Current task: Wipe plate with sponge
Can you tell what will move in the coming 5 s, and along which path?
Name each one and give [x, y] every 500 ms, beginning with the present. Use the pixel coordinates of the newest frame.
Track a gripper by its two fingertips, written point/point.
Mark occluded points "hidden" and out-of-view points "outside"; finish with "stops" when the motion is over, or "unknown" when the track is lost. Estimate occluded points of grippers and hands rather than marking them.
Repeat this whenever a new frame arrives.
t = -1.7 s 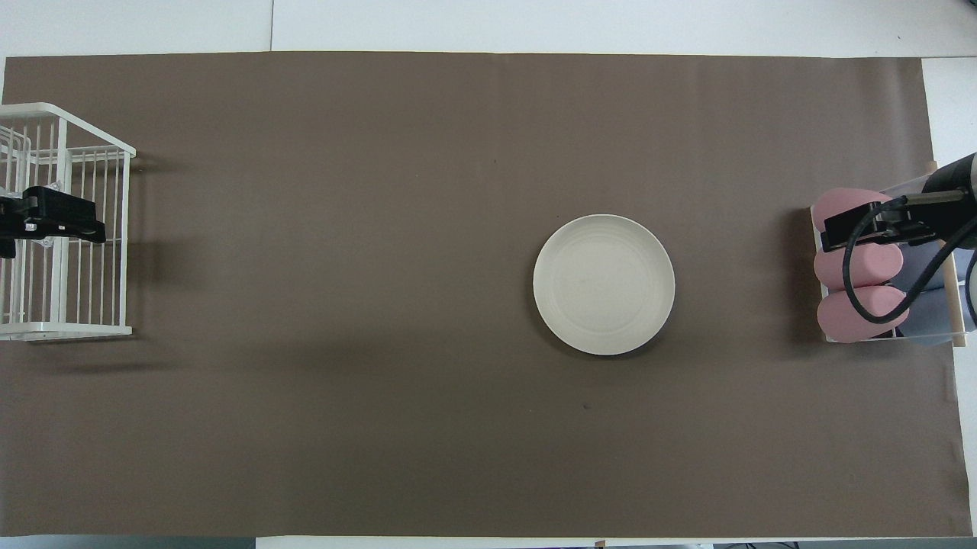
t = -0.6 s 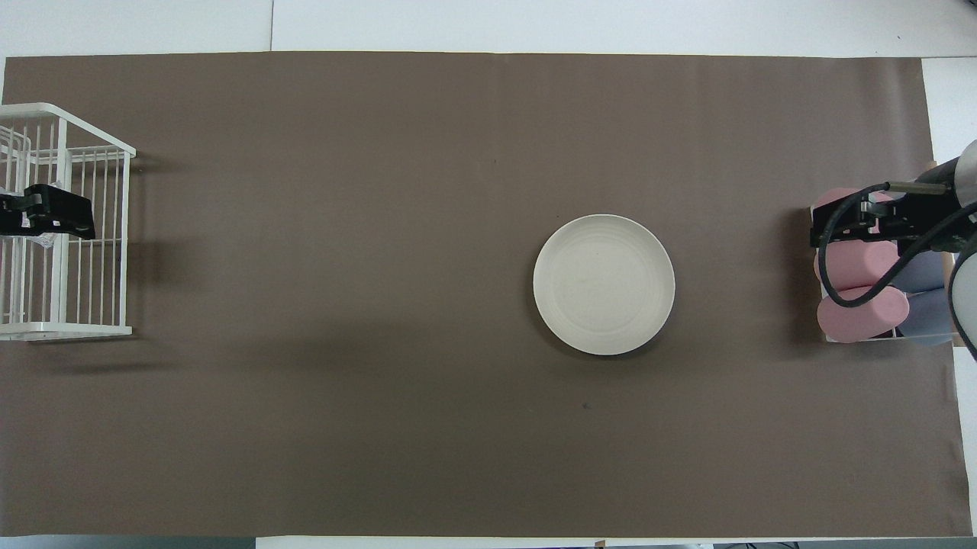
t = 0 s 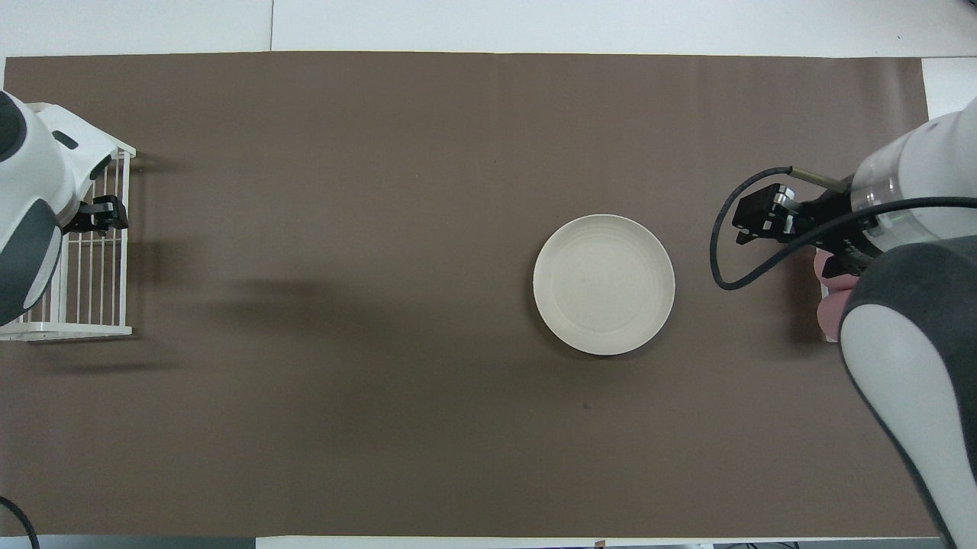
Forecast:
silver mesh sponge: hidden hidden hidden hidden hidden hidden [102, 214] [183, 209] [253, 237] [316, 286] [357, 313]
robot's left gripper: [91, 228]/[0, 234] [87, 219]/[2, 221] [77, 217]/outside [58, 217]/[9, 218] [35, 217]/[32, 217] [18, 196]/[15, 197] [92, 196]/[90, 197] [160, 184]/[158, 186] [219, 224]/[218, 226] [280, 280]/[280, 281] [326, 310]/[326, 311]
robot's right gripper: [821, 266]/[741, 236] [706, 309]/[642, 254] [677, 335]/[633, 261] [675, 342]/[634, 267] [652, 362]/[613, 286] [622, 371]/[597, 290] [615, 375]/[588, 296] [561, 352]/[535, 274] [486, 345]/[468, 268] [462, 358]/[446, 279] [423, 354]/[411, 277]

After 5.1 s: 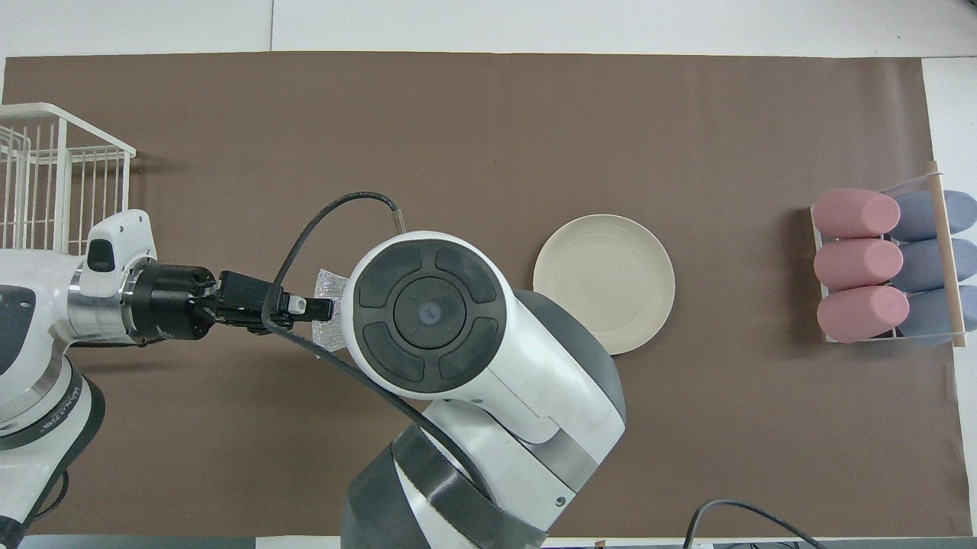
silver mesh sponge: [360, 313] [365, 316] [364, 320] [363, 323] [408, 296] [491, 282] [536, 286] [564, 289] [601, 285] [584, 291] [579, 291]
robot's left gripper: [327, 310]/[327, 311] [336, 311]/[336, 312] [336, 312]/[336, 312] [335, 313]/[339, 320] [315, 316]/[322, 338] [272, 317]/[260, 331] [234, 310]/[206, 319] [225, 304]/[191, 316] [237, 283]/[199, 297] [236, 256]/[196, 269] [244, 256]/[203, 269]
robot's right gripper: [416, 354]/[407, 276] [394, 365]/[391, 287] [394, 343]/[389, 307] [391, 329]/[389, 318] [417, 309]/[415, 299] [514, 271]/[511, 263] [557, 281]/[555, 274] [575, 290]/[572, 283] [627, 274]/[623, 268] [593, 287]/[590, 280] [592, 286]/[589, 280]

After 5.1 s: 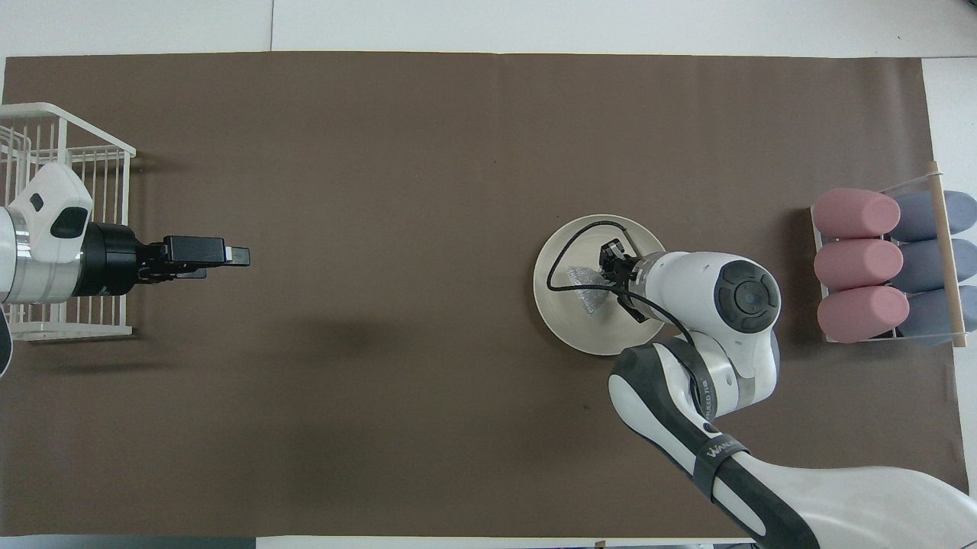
silver mesh sponge: [589, 288] [571, 294] [551, 303] [513, 287] [525, 306] [458, 331] [457, 325] stops
robot's left gripper: [242, 256]/[201, 268] [236, 259]/[192, 269] [235, 261]/[190, 271] [236, 260]/[191, 273] [290, 275]/[259, 297] [338, 291]/[326, 318] [387, 332]/[376, 351] [419, 325]/[407, 346] [444, 323]/[432, 342] [444, 327]/[443, 330] [443, 324]/[442, 327]
robot's right gripper: [606, 280]/[603, 274] [599, 283]/[595, 277] [564, 299]/[562, 293] [531, 283]/[529, 275] [548, 305]/[545, 294] [484, 335]/[482, 324] [479, 328]/[477, 317] [479, 328]/[477, 317] [479, 328]/[477, 317] [479, 328]/[477, 317] [489, 342]/[480, 299]

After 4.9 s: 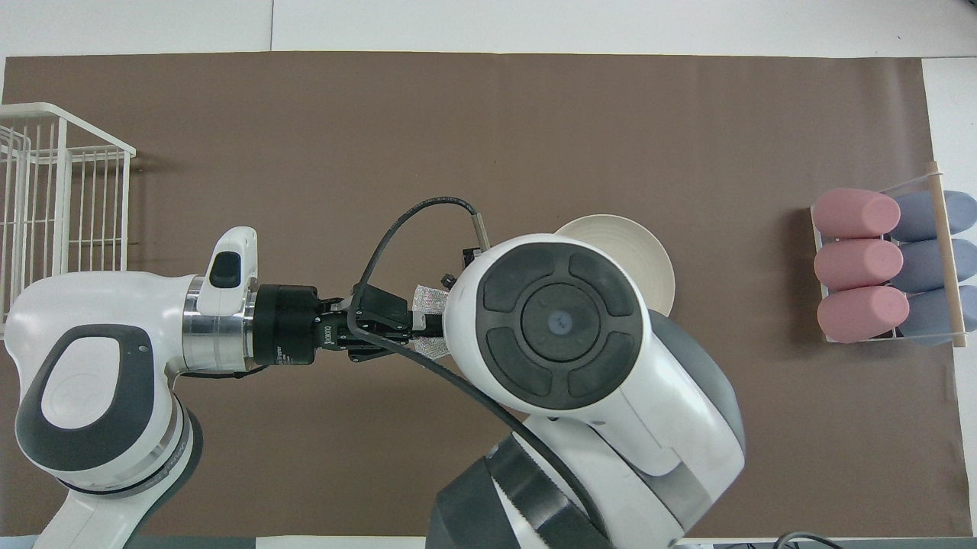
silver mesh sponge: [456, 322] [426, 316] [342, 291] [213, 265] [67, 254] hidden hidden hidden hidden hidden [30, 210]
robot's left gripper: [443, 325]/[442, 327] [419, 316]/[418, 318] [322, 291]/[320, 293] [206, 256]/[203, 258] [62, 245]/[56, 246] outside outside [23, 223]/[18, 222] [51, 213]/[12, 208] [88, 209]/[3, 204] [103, 190]/[18, 204]
robot's right gripper: [484, 336]/[479, 305] [619, 327]/[563, 265] [785, 261]/[704, 240] [827, 243]/[745, 244] [901, 232]/[821, 238] [901, 230]/[820, 237] [908, 230]/[826, 237] [943, 233]/[859, 234] stops

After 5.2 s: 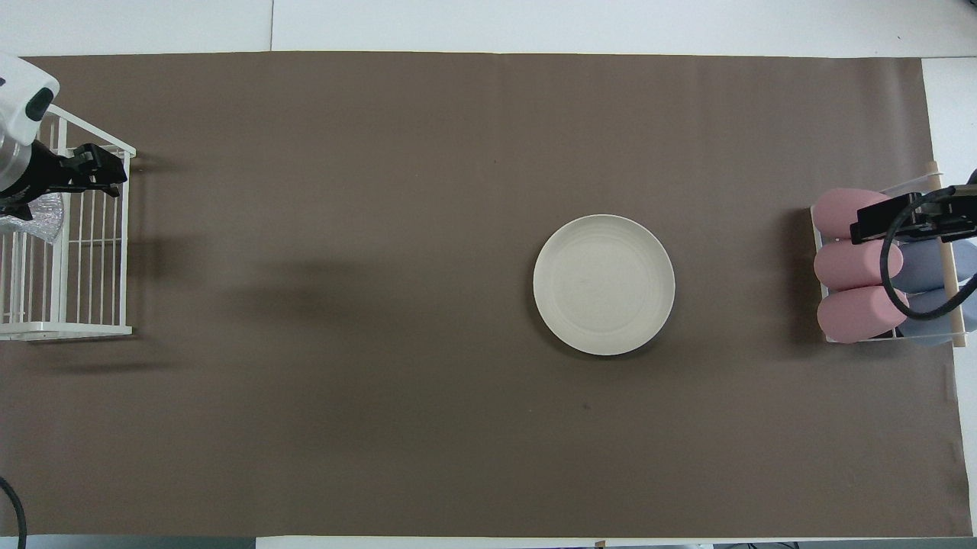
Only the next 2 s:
robot's left gripper: [104, 189]/[21, 210] [101, 248]/[16, 271] [100, 246]/[17, 270] [116, 249]/[35, 269] [93, 237]/[7, 255]

